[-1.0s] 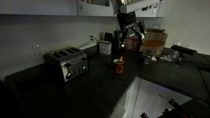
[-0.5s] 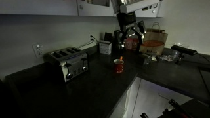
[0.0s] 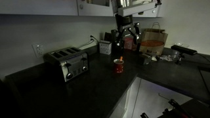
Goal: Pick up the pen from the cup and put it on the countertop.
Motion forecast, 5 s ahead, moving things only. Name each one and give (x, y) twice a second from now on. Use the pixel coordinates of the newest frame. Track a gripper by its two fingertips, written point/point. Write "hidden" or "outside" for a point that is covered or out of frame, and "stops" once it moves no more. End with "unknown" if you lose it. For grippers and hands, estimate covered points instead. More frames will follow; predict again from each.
orange pen: (119, 63) (119, 63) (119, 63) (119, 63) (119, 63) (119, 63) (119, 63) (118, 63) (119, 61) (119, 58) (116, 66)
gripper: (134, 45)/(120, 50) (127, 52)/(115, 54) (124, 57)/(114, 57) (125, 59)/(115, 58) (123, 61)/(117, 61) (122, 60)/(117, 59) (120, 62)/(117, 61) (120, 63)/(118, 63) (119, 59)/(117, 59) (122, 56)/(120, 56) (114, 65)/(111, 65)

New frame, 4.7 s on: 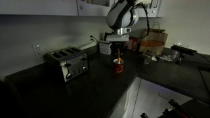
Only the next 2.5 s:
orange pen: (119, 56) (114, 74) (111, 85) (111, 84) (111, 82) (111, 81)
gripper: (120, 57)/(118, 57) (111, 75)/(109, 75) (113, 88)/(111, 88) (111, 83)/(109, 84) (114, 79)/(107, 81) (114, 72)/(104, 75)

